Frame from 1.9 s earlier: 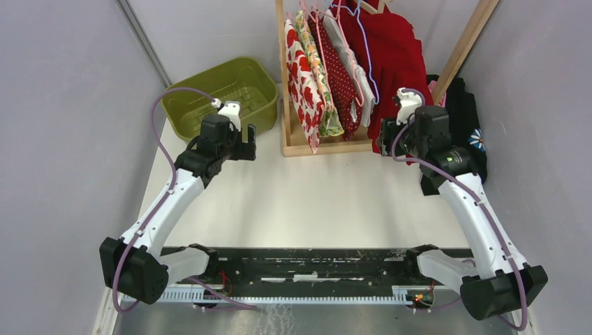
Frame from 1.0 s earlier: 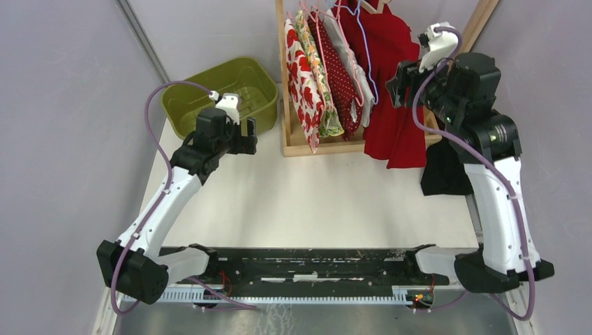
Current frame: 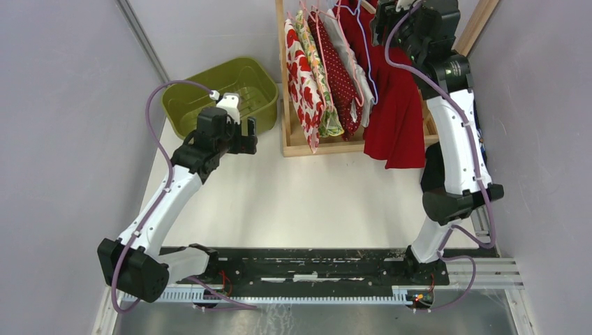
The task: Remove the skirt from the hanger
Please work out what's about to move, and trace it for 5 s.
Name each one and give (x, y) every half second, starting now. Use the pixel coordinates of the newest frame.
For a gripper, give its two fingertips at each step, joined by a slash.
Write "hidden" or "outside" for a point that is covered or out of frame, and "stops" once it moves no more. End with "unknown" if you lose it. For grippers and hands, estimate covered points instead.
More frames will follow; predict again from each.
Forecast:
red skirt: (390, 82) (390, 82) (381, 77) (379, 77) (374, 75) (374, 74) (378, 79) stops
robot's left gripper: (229, 137)/(256, 140) (230, 139)/(257, 142) (229, 138)/(255, 142) (228, 138)/(255, 142) (224, 137)/(251, 141) (221, 136)/(248, 139) (219, 136)/(247, 140) (218, 140)/(246, 143) (215, 140)/(244, 143) stops
robot's right gripper: (372, 22)/(393, 17) (370, 18)/(391, 14) (371, 31)/(391, 26) (374, 36)/(392, 32) (382, 35)/(383, 35) (385, 35)/(387, 34) (389, 37)/(391, 37) (391, 39)/(393, 39) (384, 47)/(399, 46) (387, 55)/(406, 53) (386, 60)/(390, 59)

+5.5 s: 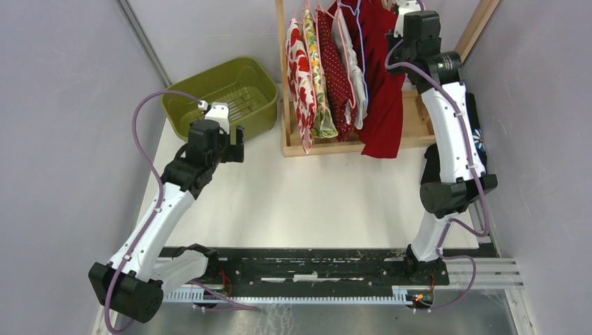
red skirt: (380, 76) (389, 74) (390, 87) (394, 129) (392, 166) (382, 179) (360, 189) (354, 190) stops
beige wooden hanger: (388, 5) hidden (397, 15) (396, 64) (387, 108) (358, 127) (320, 140) (310, 142) (304, 147) (302, 149) (301, 150)
white garment with red flowers: (301, 85) (301, 85) (301, 85) (301, 85) (300, 85) (296, 84) (291, 72) (291, 80) (294, 77) stops
yellow-green floral garment: (318, 78) (318, 78) (318, 78) (318, 78) (318, 78) (311, 77) (304, 74) (311, 74) stops
dark red polka-dot garment: (336, 77) (336, 77) (336, 77) (335, 77) (333, 77) (325, 77) (319, 78) (332, 69) stops
white garment: (352, 68) (352, 68) (352, 68) (352, 68) (351, 69) (341, 72) (339, 79) (352, 65) stops
blue wire hanger: (359, 49) (359, 49) (359, 50) (359, 50) (357, 51) (347, 52) (336, 53) (350, 49) stops
robot's left gripper: (211, 143)/(239, 146) (211, 144)/(240, 147) (213, 144)/(241, 147) (221, 143)/(248, 148) (237, 139)/(261, 144) (242, 135)/(266, 140) (242, 133)/(266, 138) (245, 140)/(267, 145) (268, 144)/(286, 146) (274, 148)/(292, 150) (282, 158)/(289, 159)
robot's right gripper: (390, 61)/(391, 61) (403, 54)/(404, 54) (403, 64)/(405, 64) (412, 108)/(414, 108) (396, 161)/(398, 161) (378, 175)/(380, 174) (361, 178)/(362, 177) (353, 176)/(354, 175) (350, 177)/(350, 176) stops

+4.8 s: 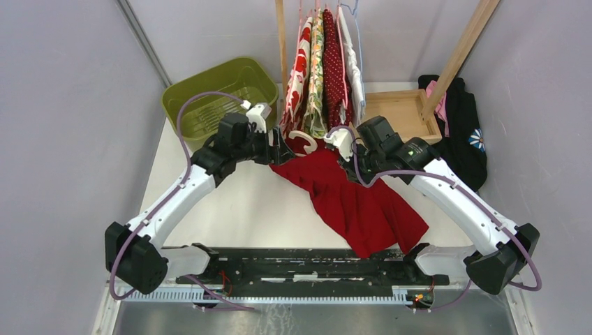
red skirt: (352, 192) (353, 192) (349, 188) (350, 189) (355, 189) (356, 188) (353, 186) (356, 189) (359, 192) (362, 194) (365, 196)
beige wooden hanger: (302, 150) (300, 150) (299, 143) (300, 144) (304, 141) (305, 138) (304, 135) (303, 140) (303, 151) (304, 154) (306, 156)
robot's left gripper: (277, 153)/(294, 155) (284, 160)/(284, 160) (276, 174)/(276, 174) (285, 171)/(285, 171) (297, 174)/(297, 174) (283, 166)/(292, 167) (254, 148)/(276, 154) (252, 121)/(278, 133) (269, 128)/(288, 147) (278, 146)/(288, 167) (285, 158)/(292, 178)
robot's right gripper: (348, 179)/(348, 178) (348, 177)/(349, 176) (346, 167)/(347, 165) (346, 168)/(347, 167) (353, 163)/(354, 161) (352, 163)/(353, 162) (349, 163)/(350, 161) (351, 170)/(351, 169) (354, 182)/(355, 181) stops

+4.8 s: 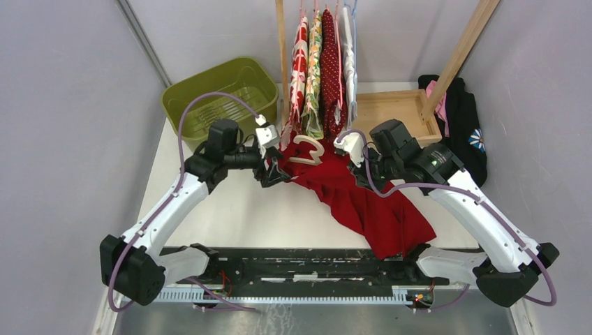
red skirt: (364, 195) (367, 196) (365, 196) (363, 196) (361, 196) (347, 191) (331, 186) (316, 182) (310, 183) (308, 185) (306, 186)
robot's left gripper: (283, 157)/(290, 177) (286, 155)/(293, 175) (287, 144)/(295, 164) (297, 157)/(303, 176) (305, 168)/(308, 178) (300, 167)/(301, 168) (292, 161)/(293, 163) (286, 162)/(287, 163) (286, 166)/(287, 168) stops
robot's right gripper: (356, 183)/(357, 182) (358, 186)/(359, 184) (355, 185)/(355, 184) (354, 184)/(355, 183) (356, 183)/(356, 181) (355, 171)/(355, 170) (345, 162)/(352, 149) (334, 154)/(341, 138) (318, 154)/(320, 140) (313, 158)/(312, 145) (310, 155)/(309, 141)

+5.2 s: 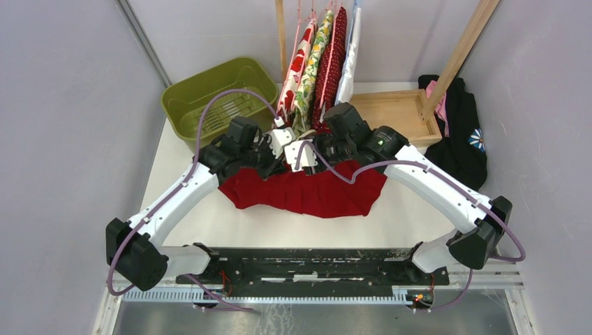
robot's left gripper: (285, 168)/(285, 169) (285, 168)/(285, 169) (284, 167)/(284, 168) (284, 167)/(284, 168) (283, 168)/(284, 169) (282, 169)/(283, 170) (279, 168)/(280, 170) (279, 168)/(280, 170) (279, 174)/(280, 176) (278, 167)/(280, 170) (275, 149)/(281, 158)
robot's right gripper: (307, 164)/(304, 151) (305, 166)/(301, 153) (313, 158)/(310, 146) (314, 146)/(311, 133) (310, 144)/(309, 130) (310, 157)/(308, 144) (307, 155)/(304, 142) (303, 150)/(300, 137) (305, 153)/(305, 153) stops

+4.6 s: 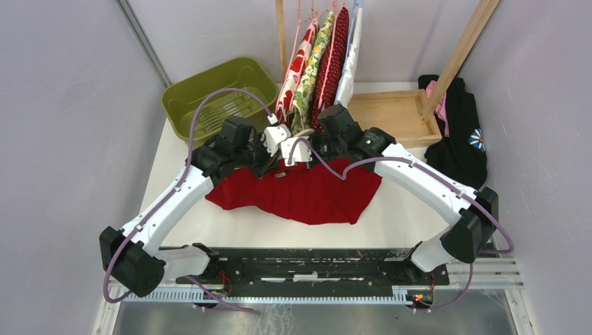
red skirt: (298, 189) (303, 187) (307, 187) (310, 188) (313, 189) (314, 189) (316, 190) (316, 187) (321, 186) (334, 192) (342, 195)
beige wooden hanger: (295, 145) (295, 145) (295, 146) (296, 147) (296, 149) (296, 150) (297, 151) (295, 147) (295, 144) (302, 153) (307, 158)
robot's left gripper: (278, 163)/(279, 166) (273, 142)/(281, 153) (263, 116)/(277, 129) (271, 137)/(281, 144) (279, 149)/(283, 152) (277, 151)/(277, 151) (257, 157)/(257, 157) (252, 157)/(252, 157) (251, 130)/(251, 130) (236, 145)/(236, 145) (260, 142)/(268, 144)
robot's right gripper: (307, 151)/(307, 151) (307, 150)/(307, 150) (313, 158)/(313, 158) (316, 156)/(316, 156) (317, 156)/(317, 156) (320, 157)/(320, 157) (323, 157)/(323, 157) (323, 154)/(323, 154) (327, 148)/(327, 148) (343, 161)/(343, 161) (341, 162)/(341, 162)

